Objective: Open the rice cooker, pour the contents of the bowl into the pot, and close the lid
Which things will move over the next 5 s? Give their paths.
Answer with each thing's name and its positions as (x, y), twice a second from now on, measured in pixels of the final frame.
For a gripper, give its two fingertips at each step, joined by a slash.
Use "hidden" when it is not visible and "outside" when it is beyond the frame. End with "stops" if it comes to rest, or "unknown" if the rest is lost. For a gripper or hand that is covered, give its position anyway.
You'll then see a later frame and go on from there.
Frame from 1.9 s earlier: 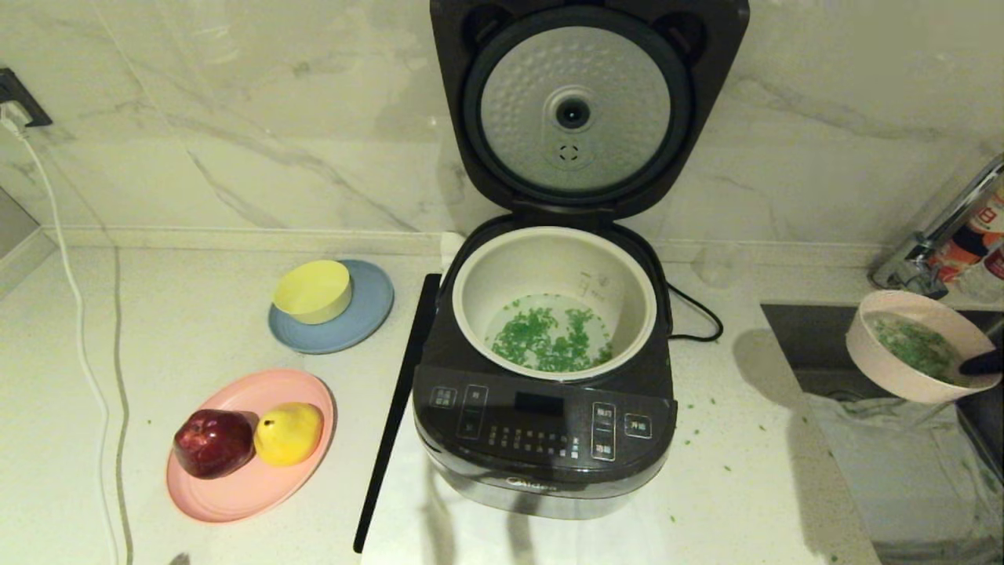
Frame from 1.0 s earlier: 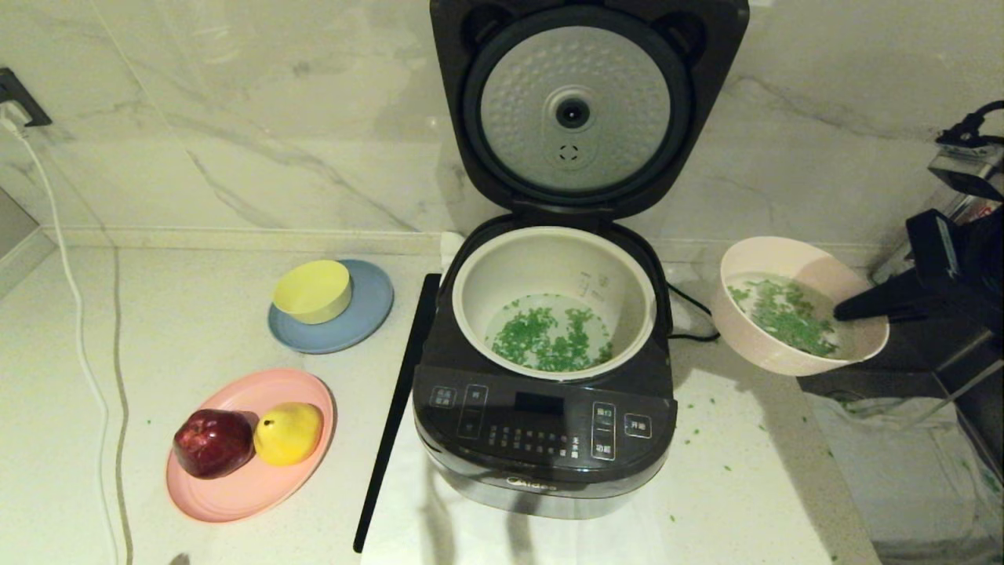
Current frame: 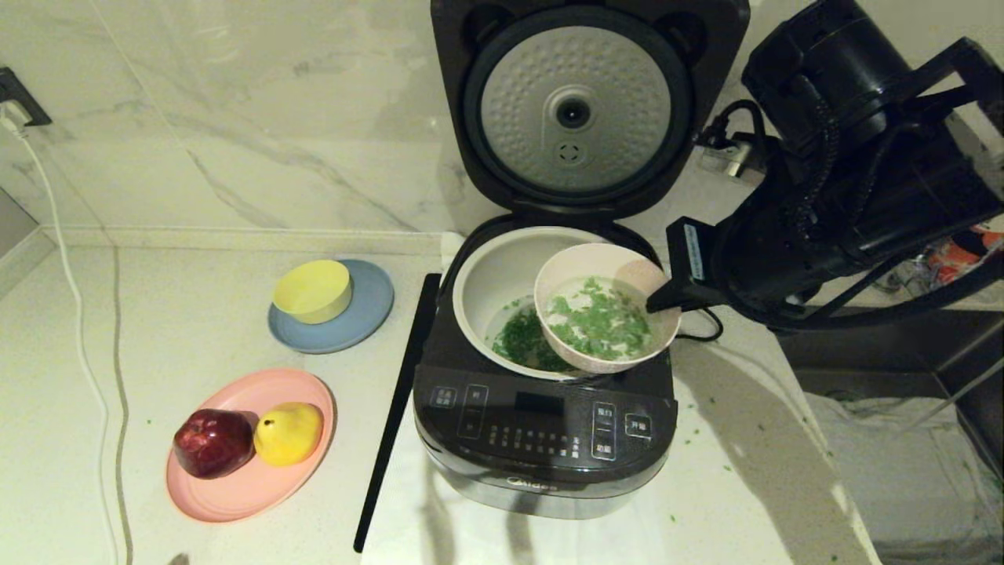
pink bowl: (607, 308) (587, 312) (574, 296) (575, 278) (577, 263) (572, 230) (571, 189) (562, 198) (555, 209) (552, 215) (565, 202)
robot's right gripper: (647, 307)/(650, 308) (622, 311)/(624, 311) (612, 296)/(614, 296) (613, 274)/(615, 274) (616, 257)/(619, 257) (609, 215)/(612, 215) (618, 177)/(621, 177) (606, 190)/(609, 189) (593, 198)/(596, 198) (593, 203)/(596, 202) (602, 192)/(605, 192)

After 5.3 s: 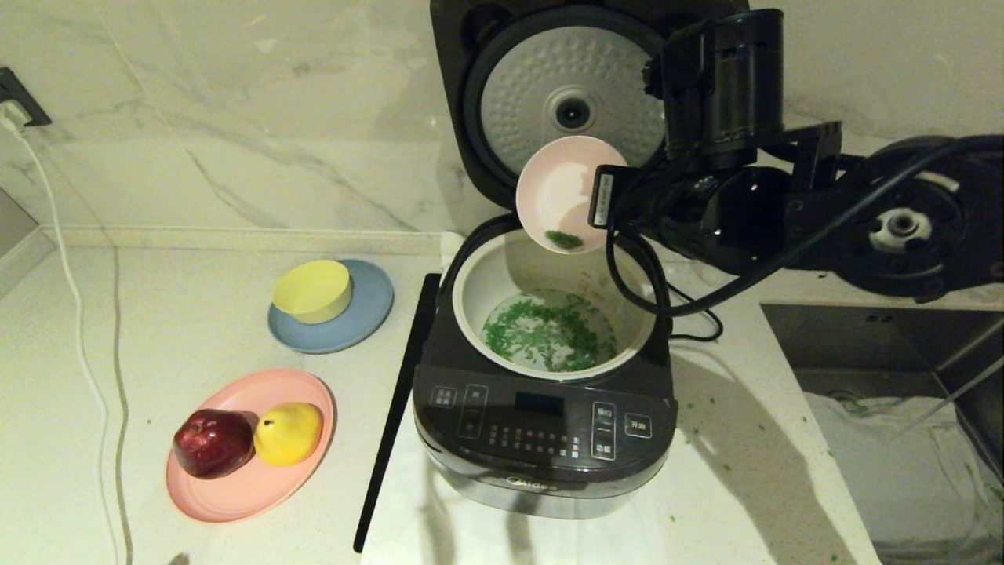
pink bowl: (573, 195) (600, 216) (667, 226) (772, 247) (876, 296) hidden hidden hidden hidden hidden (1002, 353)
robot's right gripper: (617, 196)/(619, 196) (641, 227)/(644, 228) (697, 234)/(700, 236) (810, 268)/(813, 270) (911, 321)/(914, 323) (1002, 337)/outside outside outside outside outside outside

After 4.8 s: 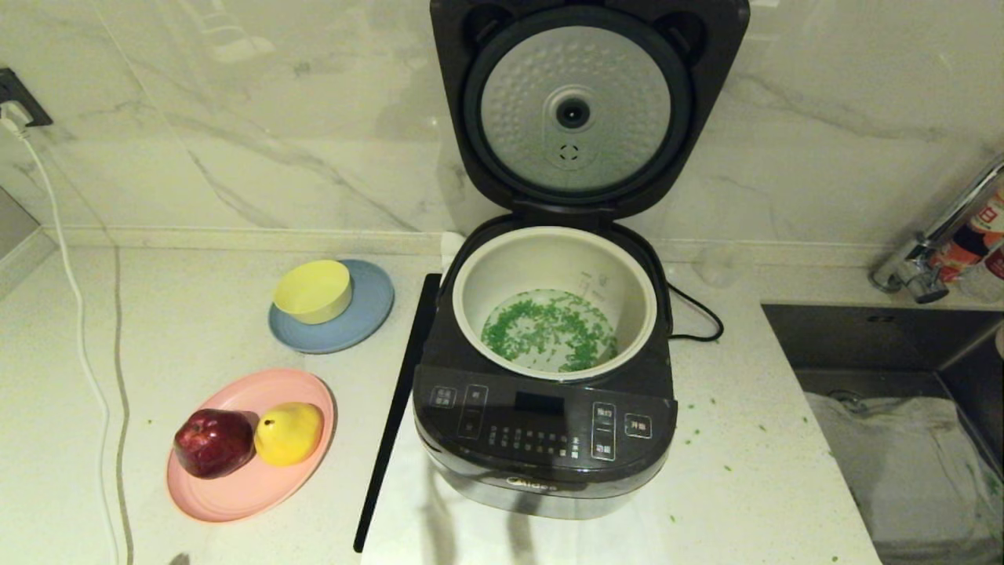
pink bowl: (1002, 352) (1002, 355) (1002, 355) (992, 368) (933, 376) (882, 344) (814, 279) (724, 218) (624, 215) (598, 219) (596, 226)
robot's right gripper: outside outside outside outside (965, 399)/(967, 401) (913, 364)/(915, 366) (847, 293)/(849, 295) (763, 229)/(765, 231) (665, 227)/(668, 229) (639, 231)/(641, 232) (637, 234)/(639, 235)

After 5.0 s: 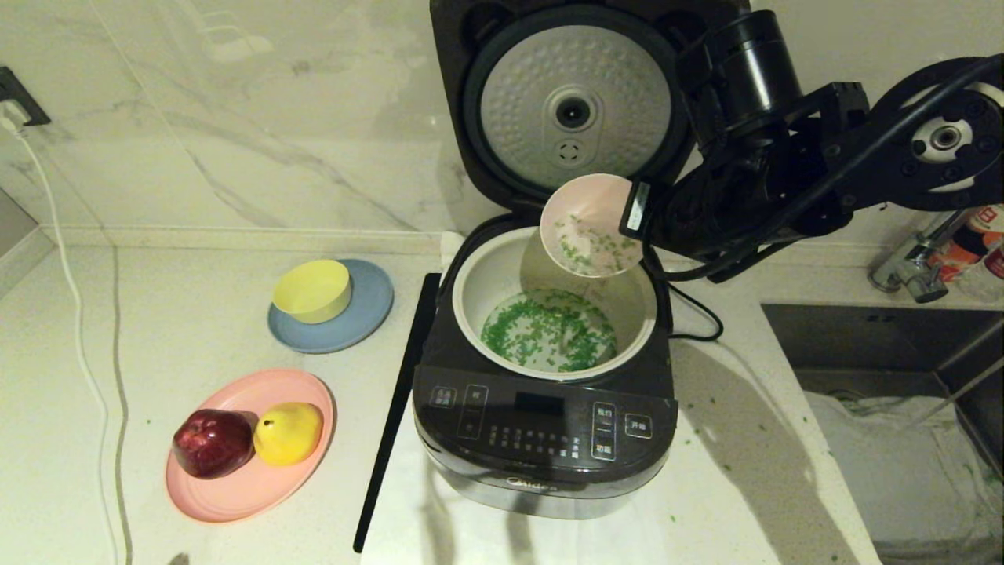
pink bowl: (596, 226) (578, 216) (564, 214) (557, 223) (551, 232) (549, 235) (551, 231) (550, 226) (549, 216) (548, 206) (555, 206)
robot's right gripper: (637, 234)/(639, 235) (620, 226)/(622, 227) (614, 182)/(616, 182) (614, 177)/(616, 177) (590, 221)/(593, 220) (592, 222)/(594, 222) (595, 216)/(598, 216) (594, 212)/(597, 212) (596, 200)/(599, 200) (593, 179)/(596, 178) (589, 182)/(591, 181)

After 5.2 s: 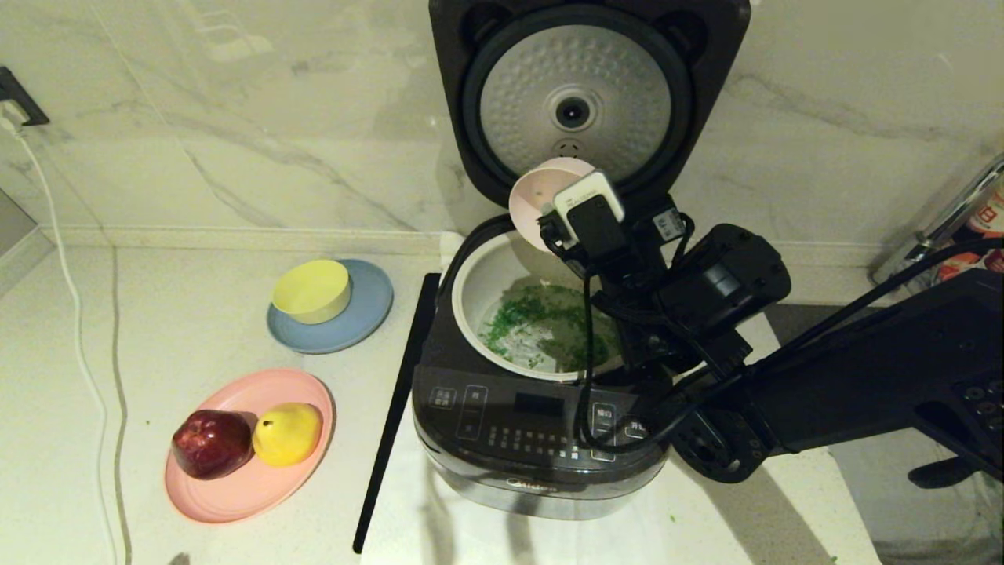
pink bowl: (560, 209) (553, 212) (540, 207) (529, 202) (538, 191) (547, 179) (614, 201) (768, 271) (922, 341) (993, 386) hidden
robot's right gripper: (593, 183)/(595, 181) (585, 188)/(587, 186) (572, 178)/(575, 177) (563, 176)/(565, 174) (575, 150)/(577, 148) (589, 133)/(592, 132) (618, 159)/(621, 158) (797, 271)/(800, 270) (993, 355)/(996, 356) outside outside

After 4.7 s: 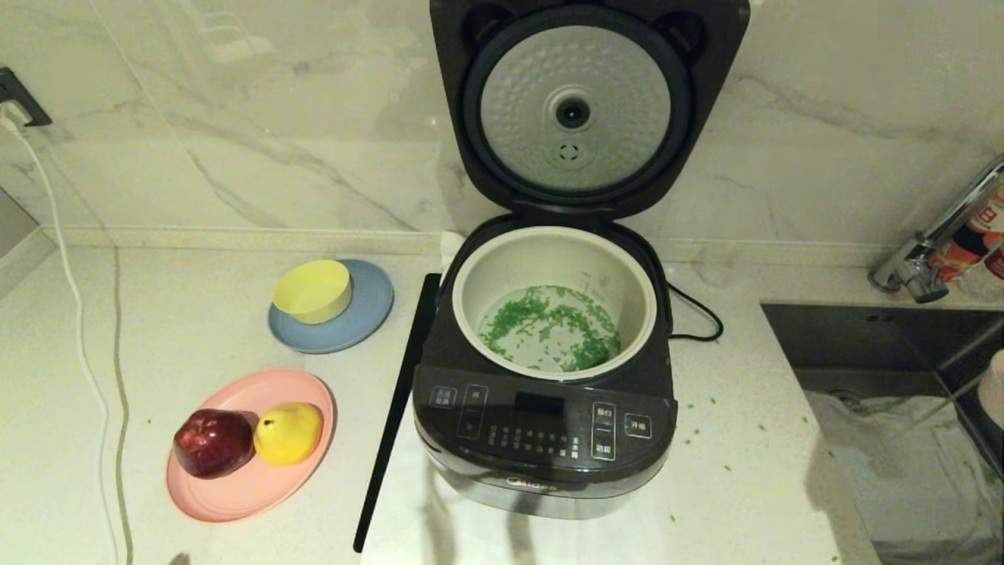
pink bowl: (1002, 399) hidden hidden hidden (1002, 370) (1002, 369) (939, 351) (859, 314) (804, 299) (755, 290) (675, 300)
robot's right gripper: outside outside outside outside outside outside (970, 372)/(972, 374) (887, 327)/(889, 328) (842, 301)/(845, 303) (792, 289)/(794, 291) (712, 292)/(714, 292)

